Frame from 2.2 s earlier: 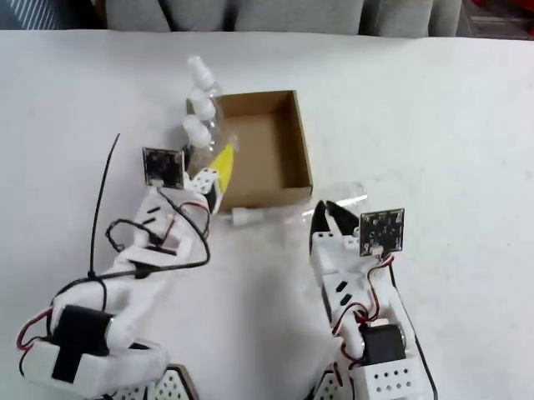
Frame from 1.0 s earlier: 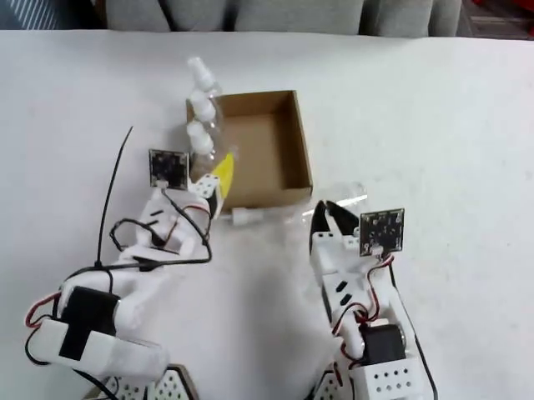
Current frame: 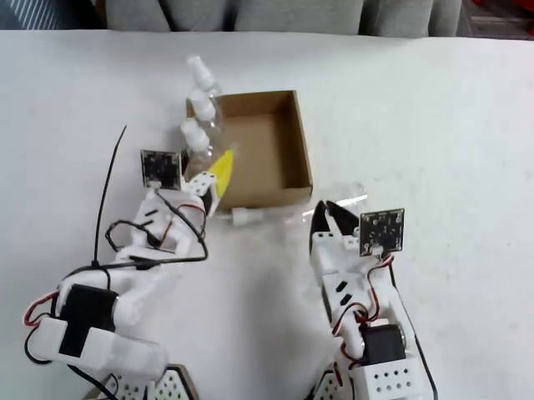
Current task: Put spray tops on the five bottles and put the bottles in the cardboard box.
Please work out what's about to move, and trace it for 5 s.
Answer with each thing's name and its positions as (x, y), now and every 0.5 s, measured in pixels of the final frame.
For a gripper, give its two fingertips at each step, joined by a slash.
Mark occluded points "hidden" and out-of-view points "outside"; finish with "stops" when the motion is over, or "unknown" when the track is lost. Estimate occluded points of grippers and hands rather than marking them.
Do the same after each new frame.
clear bottle with white spray top: (204, 155) (209, 163) (212, 163) stops
left gripper: (185, 150)/(232, 149) (191, 148)/(246, 155) (192, 151)/(247, 161) (189, 159)/(245, 168) (185, 166)/(242, 177) (173, 174)/(232, 182) (156, 184)/(197, 185) (151, 202)/(168, 202) (156, 216)/(165, 218) (159, 222)/(167, 224) (152, 223)/(160, 226)
right gripper: (321, 200)/(327, 200) (321, 201)/(327, 201) (321, 201)/(327, 201) (321, 201)/(327, 201) (321, 201)/(327, 201) (321, 201)/(327, 201) (321, 202)/(326, 202) (320, 203)/(326, 203) (339, 203)/(344, 203) (363, 200)/(369, 200) (365, 194)/(372, 195)

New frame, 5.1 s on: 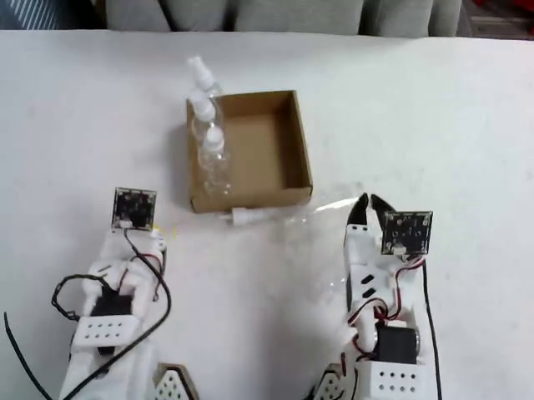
right gripper: (365, 193)/(372, 193) (362, 181)/(369, 182) (358, 169)/(365, 170) (343, 171)/(350, 171) (347, 203)/(354, 200) (360, 219)/(367, 214) (369, 258)/(371, 248) (365, 272)/(362, 257) (358, 279)/(350, 258) (360, 287)/(347, 255) (368, 292)/(355, 258)

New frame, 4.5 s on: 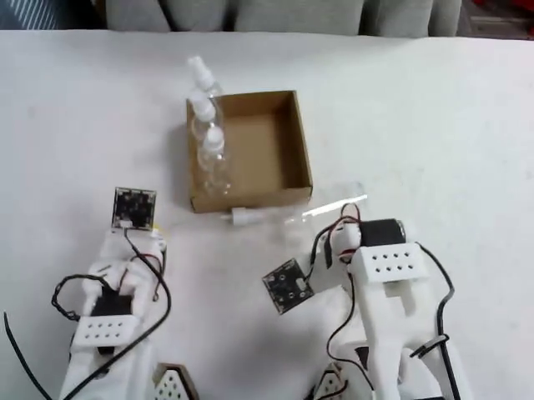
white spray top with tube: (350, 322) (350, 322) (350, 322) (350, 322) (348, 318) (342, 316) (334, 315) stops
left gripper: (150, 223)/(159, 226) (150, 223)/(159, 226) (150, 223)/(159, 226) (150, 223)/(159, 226) (150, 223)/(159, 226) (150, 223)/(159, 226) (150, 223)/(159, 226) (165, 229)/(173, 232) (189, 238)/(197, 243) (220, 250)/(228, 256) (278, 272)/(287, 283)
right gripper: (360, 287)/(347, 255) (368, 292)/(355, 258) (369, 290)/(356, 260) (368, 289)/(367, 257) (373, 279)/(397, 258) (378, 275)/(409, 263) (382, 273)/(415, 269) (402, 286)/(432, 291) (433, 308)/(456, 324) (457, 326)/(476, 350) (457, 326)/(475, 350)

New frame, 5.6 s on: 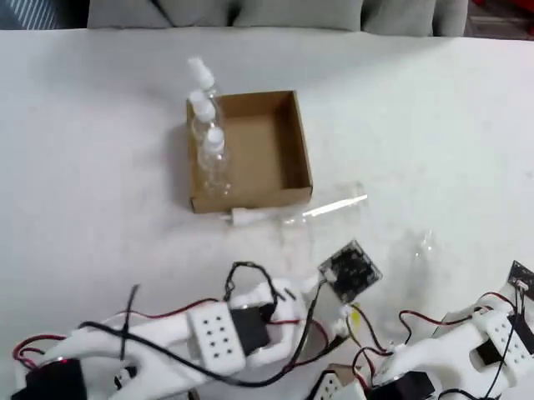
white spray top with tube: (331, 314) (331, 314) (332, 313) (324, 304) (278, 275) (243, 262) (211, 254) (186, 247) stops
left gripper: (347, 298)/(359, 315) (339, 295)/(364, 314) (333, 293)/(364, 310) (325, 289)/(341, 299) (275, 266)/(295, 280) (240, 258)/(260, 269) (208, 253)/(228, 261) (182, 250)/(203, 255) stops
right gripper: (456, 326)/(475, 350) (456, 326)/(475, 350) (456, 326)/(475, 350) (456, 326)/(475, 350) (456, 326)/(475, 350) (464, 316)/(485, 340) (473, 303)/(497, 327) (476, 291)/(504, 313) (455, 277)/(486, 296) (434, 263)/(468, 279) (422, 258)/(459, 272)

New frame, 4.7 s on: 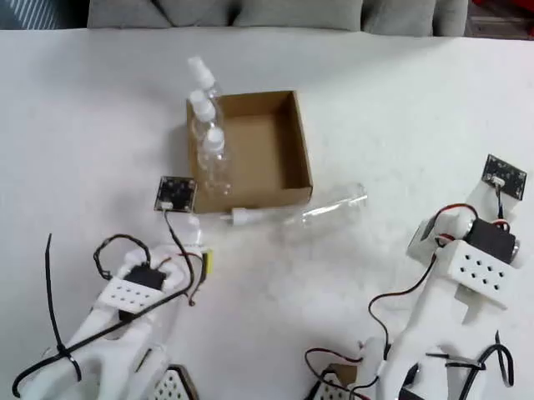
clear plastic bottle: (414, 278) (414, 278) (414, 278) (414, 278) (414, 278) (414, 278) (416, 273) (419, 221) (399, 199) (380, 177) (361, 163)
right gripper: (426, 258)/(461, 272) (418, 257)/(456, 271) (407, 254)/(447, 266) (401, 258)/(441, 269) (398, 258)/(438, 269) (399, 260)/(434, 270) (400, 257)/(434, 267) (407, 202)/(444, 212) (383, 178)/(423, 184) (359, 154)/(402, 156) (336, 139)/(380, 137)

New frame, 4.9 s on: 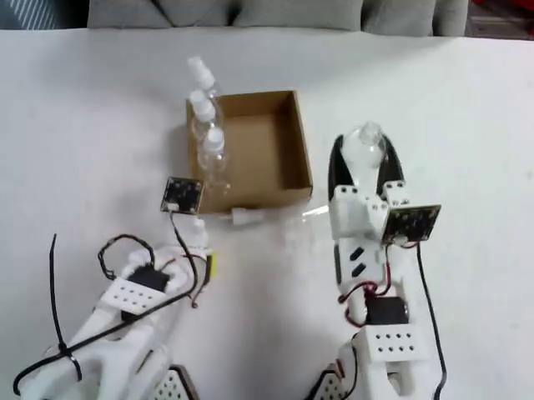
clear plastic bottle: (365, 160) (345, 174) (324, 187) (311, 195) (299, 201) (297, 202) (297, 202) (297, 202) (296, 204) stops
white spray top with tube: (194, 249) (188, 214) (182, 178) (197, 123) (216, 62) (240, 64) (264, 81) (289, 98) (288, 121) (288, 144) (285, 167)
left gripper: (190, 253)/(210, 260) (180, 210)/(205, 214) (170, 167)/(200, 168) (179, 104)/(215, 104) (192, 37)/(235, 35) (218, 39)/(259, 38) (246, 59)/(282, 59) (275, 78)/(306, 81) (275, 104)/(305, 107) (275, 130)/(304, 133) (272, 154)/(301, 158)
right gripper: (340, 135)/(385, 134) (320, 154)/(363, 149) (300, 172)/(342, 163) (287, 182)/(327, 170) (274, 189)/(312, 176) (272, 190)/(310, 177) (272, 190)/(310, 177) (272, 190)/(310, 177) (271, 191)/(308, 179) stops

